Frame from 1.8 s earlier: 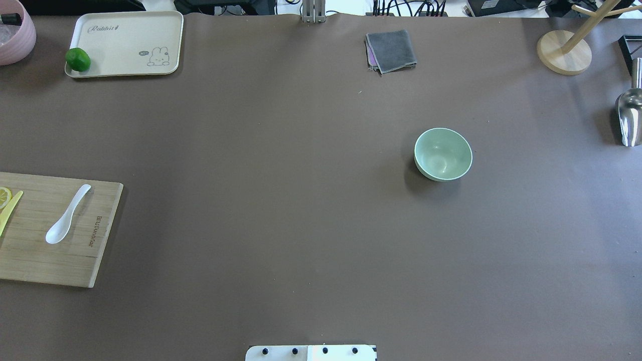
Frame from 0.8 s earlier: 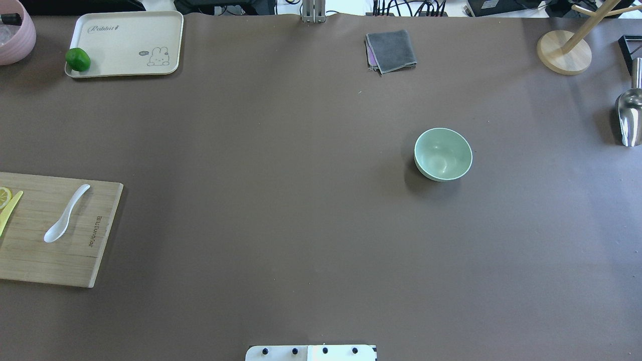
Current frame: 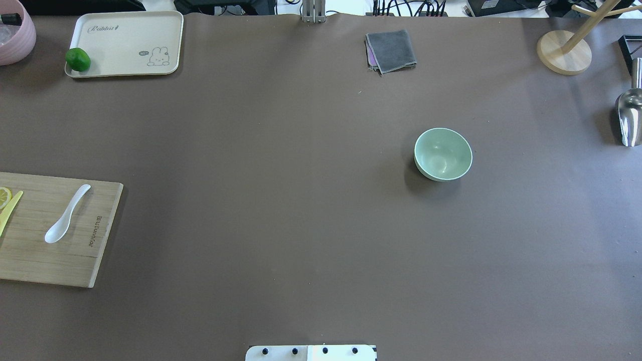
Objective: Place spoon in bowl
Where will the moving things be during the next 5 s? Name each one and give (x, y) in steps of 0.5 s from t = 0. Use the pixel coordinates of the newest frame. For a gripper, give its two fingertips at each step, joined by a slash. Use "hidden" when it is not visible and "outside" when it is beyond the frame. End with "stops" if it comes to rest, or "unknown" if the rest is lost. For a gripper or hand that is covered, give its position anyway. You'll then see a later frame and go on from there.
robot's right gripper: outside outside outside outside outside (568, 127)/(599, 126) (512, 144)/(544, 145) (467, 149)/(500, 150) (454, 157)/(487, 158) (449, 164)/(474, 164) (454, 164)/(457, 164)

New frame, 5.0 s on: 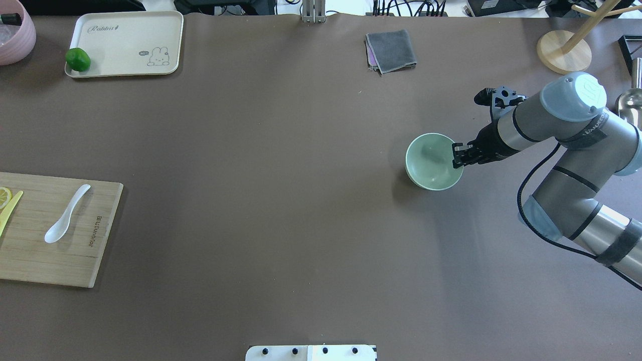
light green bowl: (434, 161) (387, 154) (339, 160) (322, 161) (312, 162) stops
robot's left gripper: outside outside outside outside outside outside outside/(32, 107) (31, 148)/(63, 154) (49, 179)/(83, 187) (55, 188)/(86, 197) (59, 192)/(88, 201)
robot's right gripper: (454, 163)/(456, 163) (414, 157)/(416, 157) (363, 161)/(364, 161) (342, 162)/(343, 162) (331, 165)/(339, 165) (318, 151)/(351, 152) (351, 121)/(386, 125) (386, 106)/(421, 111) (394, 106)/(429, 111) stops

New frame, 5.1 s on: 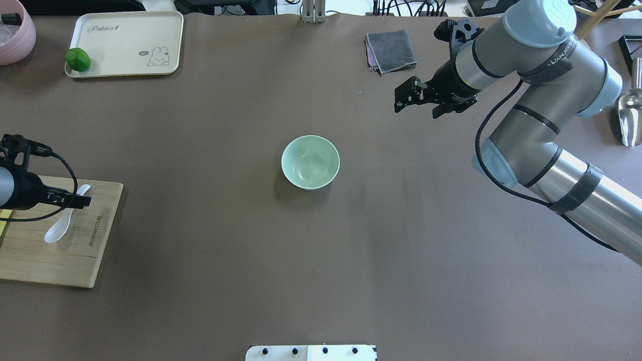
white soup spoon: (66, 215) (66, 215) (66, 215) (67, 215) (69, 212) (92, 199) (166, 158) (246, 146) (297, 145) (310, 149) (311, 152)
robot's left gripper: (61, 193)/(89, 202) (66, 196)/(91, 204) (70, 199)/(89, 204) (72, 200)/(86, 204) (77, 199)/(84, 201) (96, 188)/(102, 190) (174, 142)/(181, 143) (249, 131)/(256, 130) (296, 129)/(303, 128) (307, 135)/(314, 134) (305, 141)/(315, 140)
robot's right gripper: (397, 109)/(432, 114) (397, 109)/(432, 114) (399, 110)/(434, 115) (401, 111)/(436, 117) (401, 111)/(436, 117) (401, 109)/(436, 115) (405, 106)/(440, 113) (410, 109)/(445, 115) (420, 108)/(455, 113) (429, 111)/(463, 112) (429, 110)/(464, 112)

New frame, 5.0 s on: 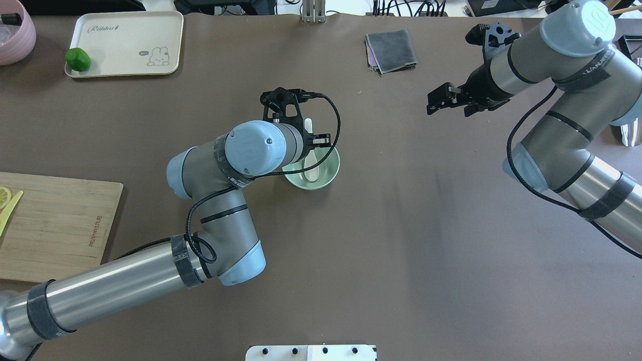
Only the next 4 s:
robot's left gripper: (305, 141)/(315, 140) (256, 130)/(295, 132) (190, 100)/(232, 105) (116, 75)/(157, 81) outside outside outside outside outside
robot's right gripper: (429, 110)/(464, 112) (463, 98)/(497, 98) (557, 106)/(591, 97) outside outside outside outside outside outside

